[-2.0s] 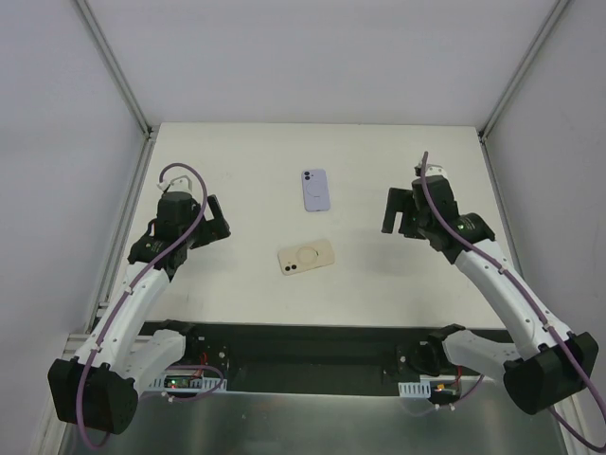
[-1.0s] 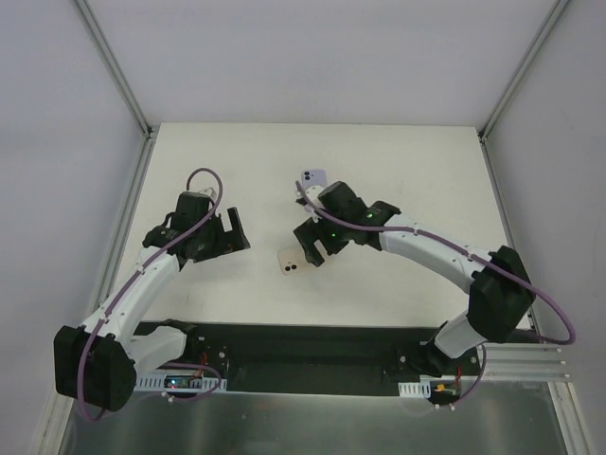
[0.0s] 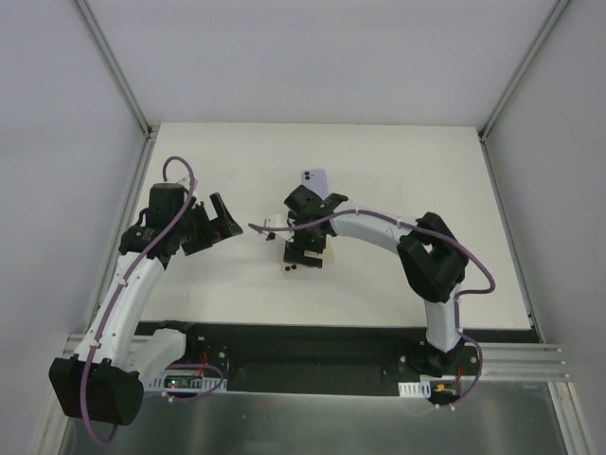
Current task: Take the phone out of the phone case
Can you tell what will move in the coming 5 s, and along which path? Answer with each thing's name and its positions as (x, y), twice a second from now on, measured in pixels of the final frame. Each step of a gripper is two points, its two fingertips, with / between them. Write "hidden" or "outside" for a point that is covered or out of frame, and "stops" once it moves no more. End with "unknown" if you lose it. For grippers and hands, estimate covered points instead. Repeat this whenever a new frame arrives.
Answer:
beige phone case: (306, 257) (306, 257) (307, 260) (307, 266) (306, 273) (304, 273) (303, 273) (302, 273) (298, 267) (298, 265) (292, 262)
phone with black screen: (306, 257) (306, 257) (307, 260) (307, 266) (306, 273) (304, 273) (303, 273) (302, 273) (298, 267) (298, 265) (292, 262)
robot's left gripper: (212, 242)/(242, 230) (212, 244)/(241, 231) (212, 248)/(241, 235) (213, 250)/(242, 236) (214, 250)/(243, 236) (207, 248)/(228, 224) (220, 244)/(236, 220) (223, 239)/(237, 214) (247, 264)/(264, 240) (267, 268)/(284, 244) (283, 258)/(296, 243)
robot's right gripper: (310, 265)/(312, 236) (310, 268)/(313, 241) (311, 271)/(315, 244) (313, 288)/(320, 261) (305, 286)/(320, 260) (301, 284)/(318, 262) (297, 286)/(317, 264) (299, 282)/(313, 268) (293, 271)/(311, 266) (291, 268)/(308, 267) (288, 267)/(305, 268)

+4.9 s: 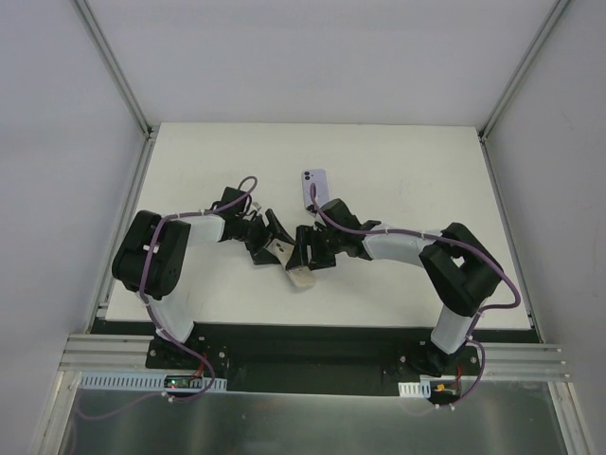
beige phone case: (292, 263) (294, 261) (284, 251) (284, 246) (294, 242) (317, 232) (305, 211) (297, 207) stops
phone with black screen: (292, 263) (294, 261) (284, 251) (284, 246) (294, 242) (317, 232) (305, 210) (297, 206) stops
robot's left gripper: (282, 260)/(296, 243) (291, 249)/(293, 246) (290, 244)/(292, 242) (290, 245)/(292, 242) (287, 244)/(300, 226) (275, 218)/(287, 201) (282, 226)/(290, 207) (291, 210)/(293, 197) (293, 201)/(293, 195) stops
robot's right gripper: (289, 267)/(306, 268) (288, 264)/(309, 264) (274, 269)/(300, 247) (300, 268)/(307, 259) (307, 263)/(308, 261) (330, 252)/(332, 252) (304, 220)/(304, 221) (298, 215)/(298, 216) (294, 218)/(294, 219) (303, 222)/(314, 231) (321, 229)/(341, 234)

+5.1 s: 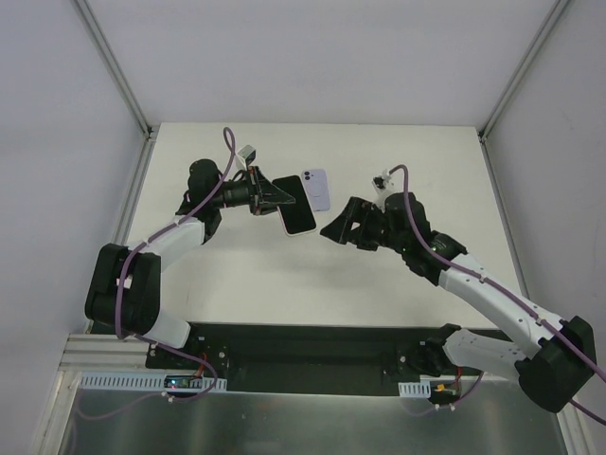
beige phone case: (294, 206) (294, 208) (294, 206) (294, 206) (291, 204) (291, 203) (289, 202) (285, 198) (283, 193) (288, 191) (295, 186)
phone with black screen: (294, 205) (294, 207) (294, 205) (294, 205) (291, 203) (291, 202) (289, 201) (286, 197) (283, 192) (289, 190) (295, 185)
robot's left gripper: (294, 201)/(294, 199) (294, 202)/(294, 200) (293, 201)/(294, 199) (293, 200)/(294, 199) (292, 199)/(292, 197) (291, 198)/(292, 196) (290, 196)/(290, 194) (287, 191)/(288, 189) (284, 186)/(285, 183) (288, 187)/(289, 184) (296, 174)/(295, 172)
robot's right gripper: (322, 231)/(343, 236) (317, 225)/(338, 228) (316, 225)/(339, 227) (319, 225)/(345, 225) (314, 223)/(342, 222) (318, 220)/(346, 219) (313, 220)/(341, 219) (310, 216)/(335, 218) (307, 212)/(331, 215) (306, 218)/(326, 220) (310, 237)/(318, 242)

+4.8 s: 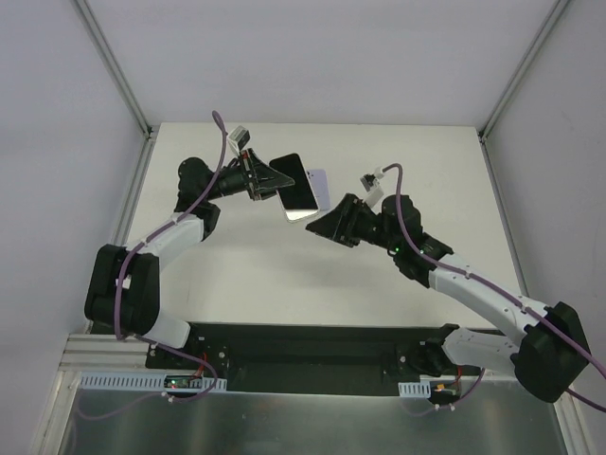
beige phone case: (294, 188) (295, 182) (295, 180) (295, 180) (295, 180) (292, 182) (287, 184) (286, 182) (285, 178) (292, 186) (296, 187)
phone with black screen: (294, 187) (295, 181) (295, 179) (295, 179) (295, 179) (292, 181) (287, 183) (286, 181) (285, 177) (292, 185) (296, 186)
robot's left gripper: (294, 182)/(293, 179) (296, 174)/(295, 172) (296, 174)/(295, 172) (296, 174)/(295, 172) (296, 173)/(295, 171) (294, 173)/(293, 171) (289, 175)/(288, 173) (291, 174)/(290, 171) (292, 169)/(290, 166) (299, 177)/(298, 174) (302, 175)/(301, 173)
robot's right gripper: (307, 227)/(317, 231) (314, 225)/(322, 230) (309, 196)/(312, 199) (309, 201)/(310, 203) (309, 206)/(309, 206) (306, 214)/(306, 214) (303, 216)/(303, 215) (302, 217)/(301, 216) (296, 214)/(295, 213) (307, 193)/(307, 191) (324, 211)/(338, 204)

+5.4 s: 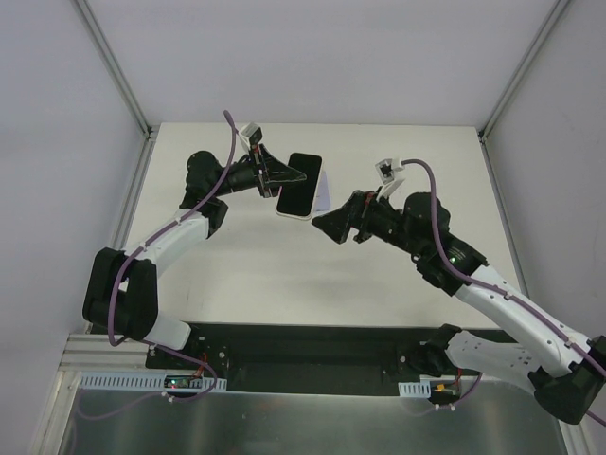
beige phone case: (299, 187) (299, 186) (299, 186) (296, 183) (294, 180) (291, 178) (283, 173) (281, 172) (295, 184) (351, 204) (386, 239)
phone with black screen: (299, 186) (299, 185) (299, 185) (296, 182) (294, 179) (291, 177) (283, 172) (281, 171) (295, 183) (349, 203) (382, 239)
robot's left gripper: (306, 177)/(305, 174) (306, 177)/(305, 174) (306, 177)/(305, 174) (304, 175)/(303, 172) (299, 169)/(298, 166) (297, 170)/(296, 168) (291, 167)/(290, 164) (289, 162)/(288, 159) (303, 184)/(303, 174) (313, 214)/(316, 193) (308, 226)/(317, 205)
robot's right gripper: (314, 219)/(335, 213) (315, 219)/(338, 215) (314, 214)/(338, 209) (311, 211)/(336, 208) (308, 206)/(336, 206) (306, 202)/(323, 208) (290, 192)/(298, 203) (281, 187)/(283, 190) (298, 200)/(298, 200) (343, 216)/(344, 216) (400, 255)/(401, 255)

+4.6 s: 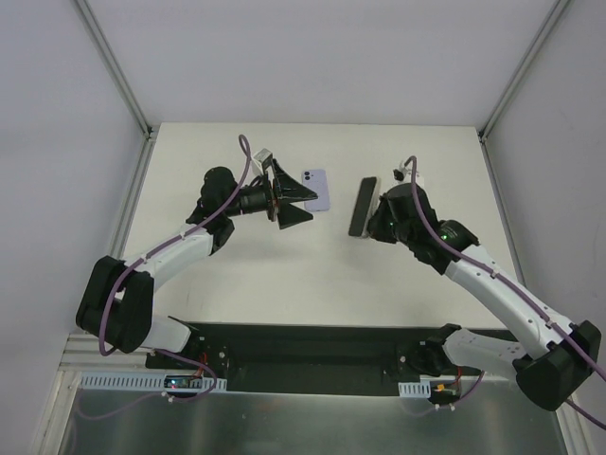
beige phone case: (366, 208) (391, 247) (382, 253) (380, 255) (379, 255) (373, 254) (369, 253) (367, 252) (364, 250) (352, 250) (330, 257)
phone with black screen: (363, 207) (387, 247) (377, 254) (375, 256) (375, 256) (370, 255) (366, 254) (364, 253) (360, 251) (343, 251) (311, 259)
robot's left gripper: (313, 215)/(316, 194) (306, 228)/(317, 208) (305, 231)/(316, 211) (305, 231)/(316, 212) (305, 231)/(316, 212) (305, 231)/(316, 212) (306, 233)/(318, 214) (322, 241)/(335, 223) (316, 257)/(328, 238) (319, 261)/(331, 245) (313, 263)/(327, 249)
robot's right gripper: (367, 225)/(368, 225) (397, 260)/(398, 259) (385, 266)/(386, 266) (384, 267)/(385, 267) (386, 269)/(388, 268) (374, 267)/(377, 267) (374, 267)/(376, 267) (368, 266)/(370, 266) (362, 266)/(364, 265) (346, 262)/(348, 262) (316, 270)/(318, 270)

